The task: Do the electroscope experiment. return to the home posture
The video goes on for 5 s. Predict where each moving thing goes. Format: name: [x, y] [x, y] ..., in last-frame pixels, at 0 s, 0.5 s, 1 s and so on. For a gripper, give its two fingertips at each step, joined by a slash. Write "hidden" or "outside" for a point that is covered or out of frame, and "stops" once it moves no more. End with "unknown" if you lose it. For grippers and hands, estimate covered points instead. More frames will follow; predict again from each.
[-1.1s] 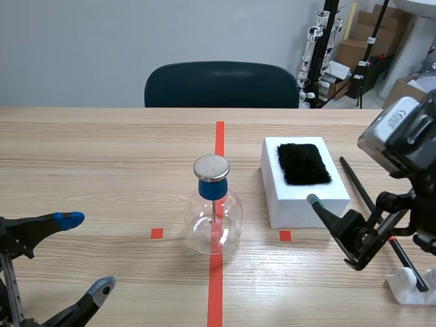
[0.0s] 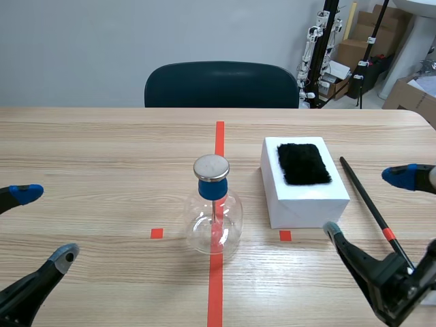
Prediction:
robot's left gripper: [43, 196]/[74, 245] [35, 193]/[80, 253] [58, 195]/[109, 276] [68, 194]/[116, 281] [67, 191]/[115, 277] [67, 191]/[115, 277] [62, 185]/[112, 266] stops
robot's right gripper: [333, 222]/[388, 176] [355, 236]/[415, 190] [353, 240]/[422, 204] [347, 234]/[416, 197] [347, 234]/[416, 197] [347, 234]/[416, 197] [346, 227]/[415, 190] [344, 232]/[413, 195] stops

